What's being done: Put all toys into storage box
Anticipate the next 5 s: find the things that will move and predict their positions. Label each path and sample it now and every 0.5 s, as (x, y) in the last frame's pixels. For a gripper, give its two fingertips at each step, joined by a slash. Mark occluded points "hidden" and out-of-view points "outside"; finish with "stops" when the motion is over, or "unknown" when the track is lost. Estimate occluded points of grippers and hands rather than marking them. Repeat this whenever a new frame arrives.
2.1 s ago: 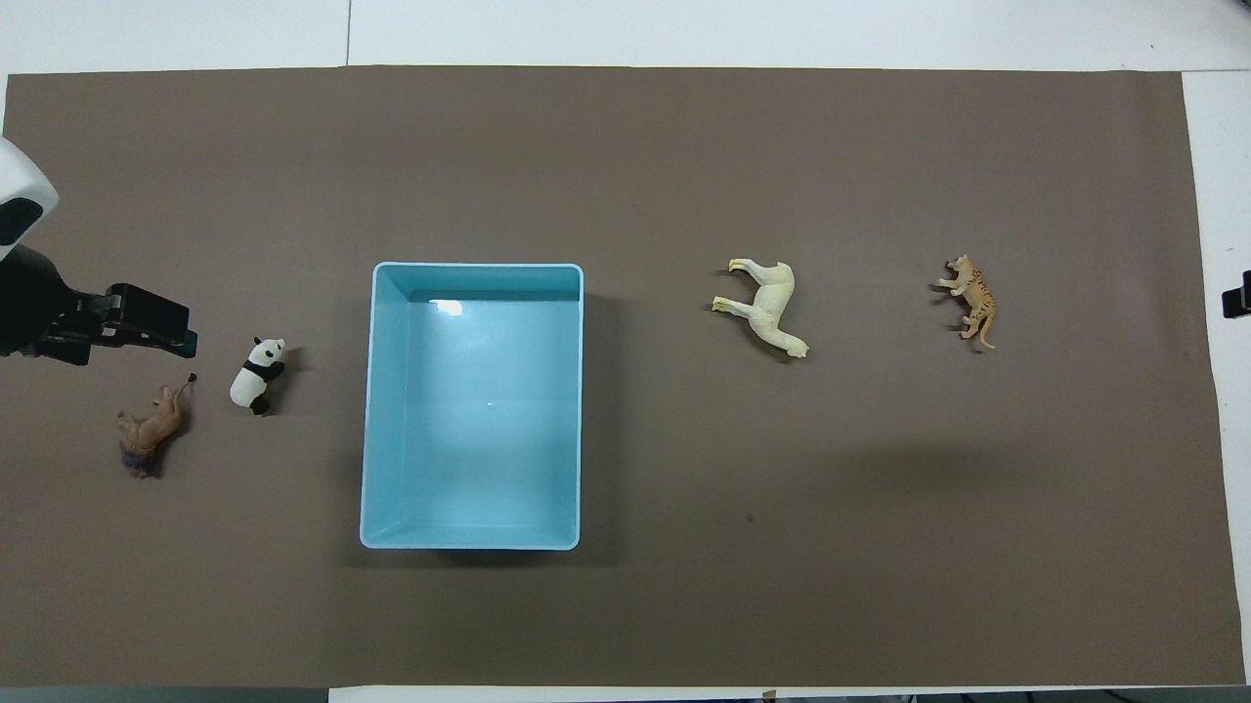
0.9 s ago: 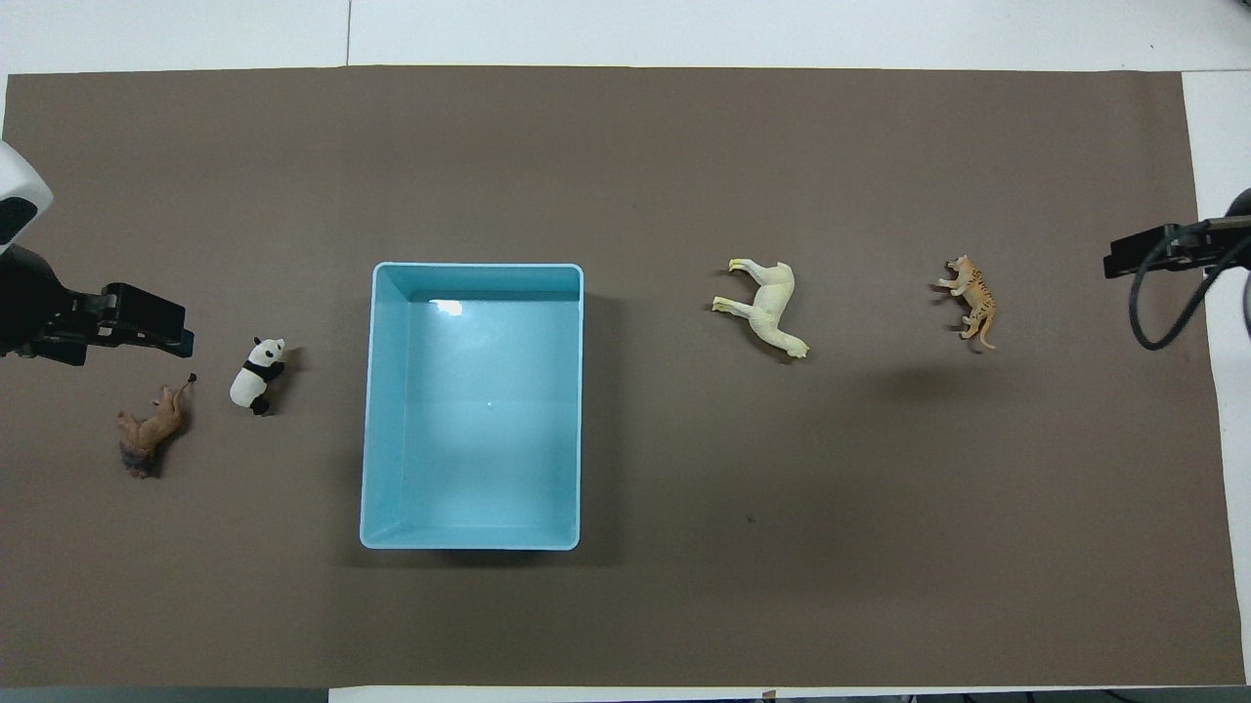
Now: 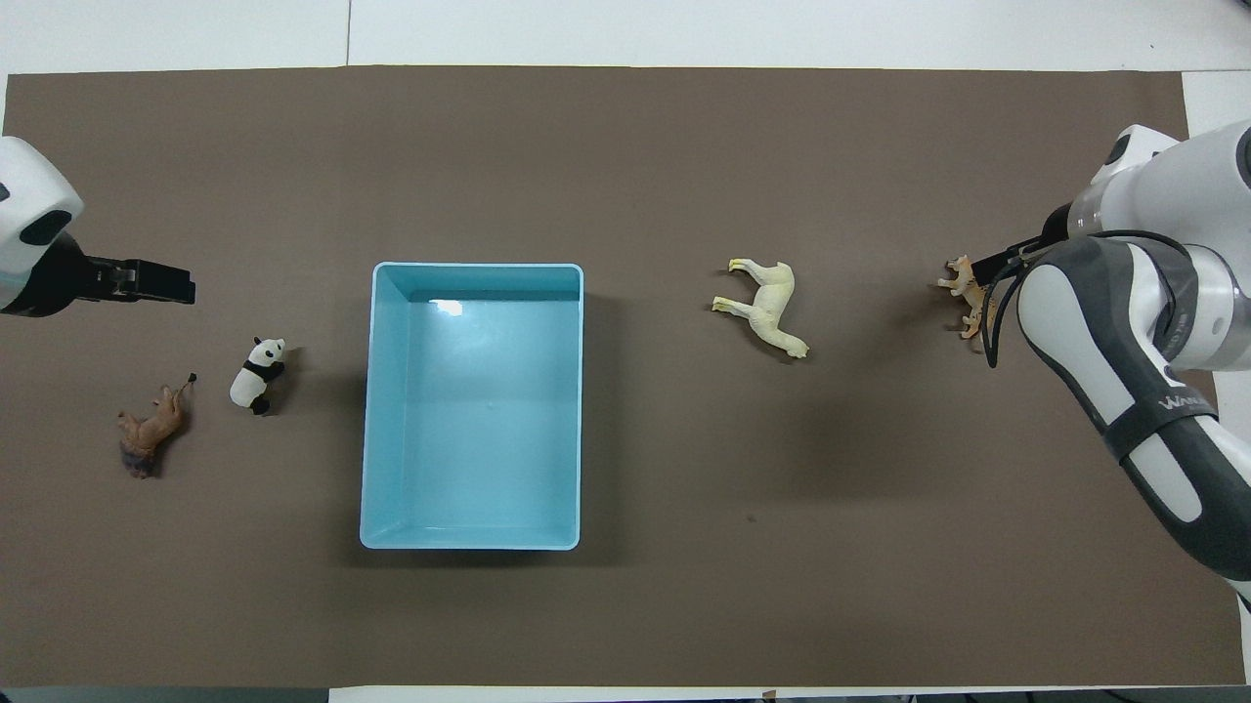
black and white toy panda: (258, 375) (258, 375) (258, 375) (258, 375) (261, 369) (293, 325) (461, 393) (520, 414) (520, 414) hidden hidden
orange toy tiger: (972, 301) (972, 301) (972, 301) (970, 300) (967, 298) (968, 289) (1005, 245) (882, 234) (600, 295) hidden hidden
robot's left gripper: (182, 290)/(92, 289) (240, 328)/(169, 311) (257, 373)/(191, 347) (276, 394)/(215, 368) (262, 384)/(238, 374) (313, 341)/(283, 334) (467, 385)/(435, 381) (412, 344)/(330, 342) (175, 347)/(99, 330) (130, 414)/(63, 391) (174, 438)/(110, 415)
robot's right gripper: (1050, 248)/(980, 272) (1012, 250)/(950, 279) (998, 264)/(940, 298) (997, 273)/(942, 304) (965, 284)/(947, 293) (963, 277)/(945, 286) (1007, 233)/(986, 240) (889, 206)/(863, 204) (587, 292)/(561, 286) (500, 349)/(464, 339) (575, 301)/(496, 263)

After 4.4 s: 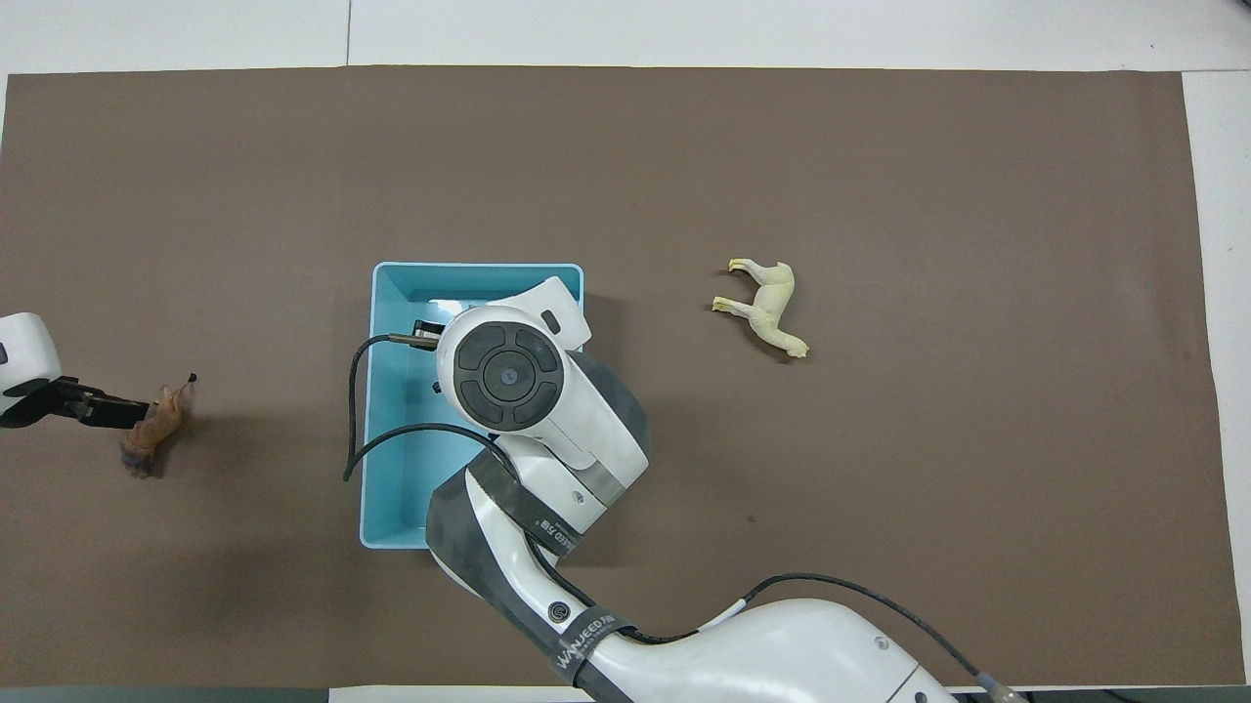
brown toy lion: (152, 430) (156, 424) (159, 419) (160, 384) (348, 345) (450, 389) (458, 409) (454, 396) (453, 394) hidden hidden
cream toy horse: (766, 307) (766, 307) (766, 307) (766, 307) (766, 307) (768, 307) (774, 305) (779, 290) (670, 291) hidden hidden
robot's left gripper: (132, 407)/(64, 385) (173, 437)/(109, 413) (175, 437)/(124, 418) (163, 393)/(116, 377) (346, 329)/(288, 323) (461, 388)/(408, 382) (469, 410)/(418, 403) (465, 387)/(384, 381) (313, 320)/(210, 330) (196, 305)/(88, 323) (187, 300)/(77, 312)
robot's right gripper: (491, 344)/(464, 337) (551, 322)/(473, 289) (721, 241)/(651, 193) (820, 283)/(755, 248) (821, 305)/(756, 282) (811, 316)/(747, 297) (792, 312)/(756, 301) (791, 296)/(763, 288) (717, 274)/(683, 262) (531, 378)/(497, 366) (499, 389)/(469, 379)

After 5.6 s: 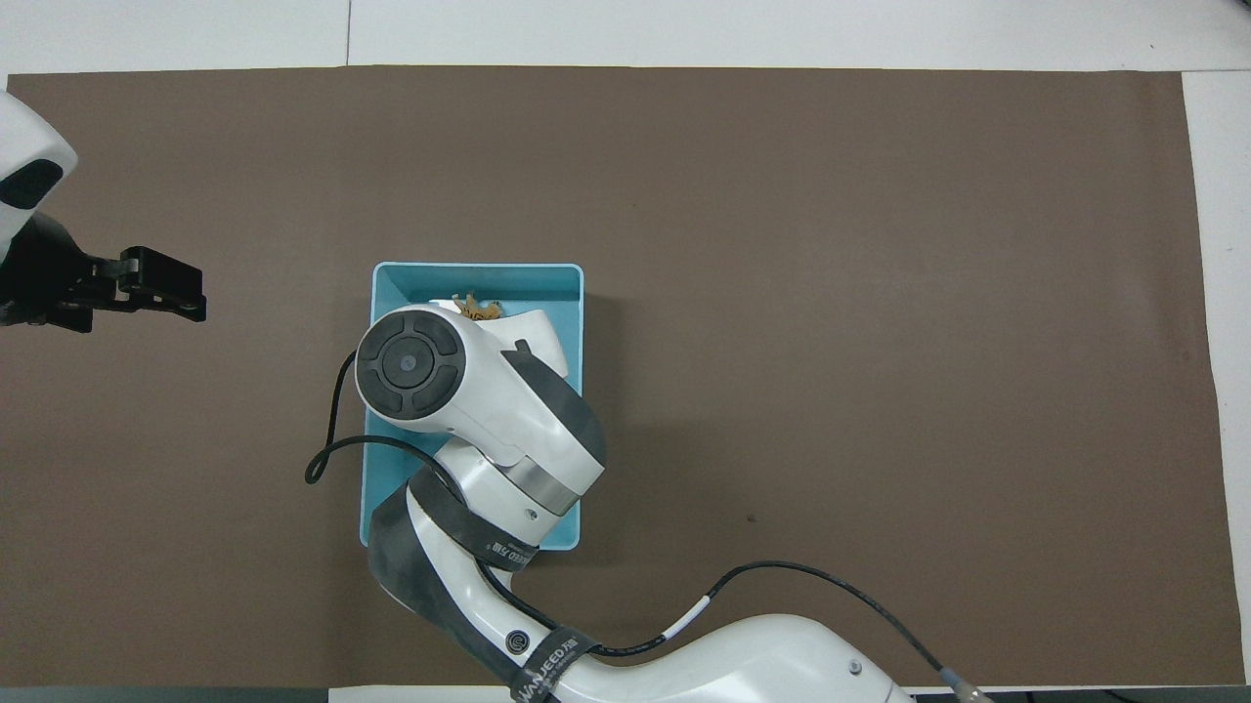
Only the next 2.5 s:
robot's right gripper: (526, 402)/(457, 371) (691, 268)/(612, 205) (1078, 144)/(982, 95) outside/(1207, 167) outside outside/(1215, 342)

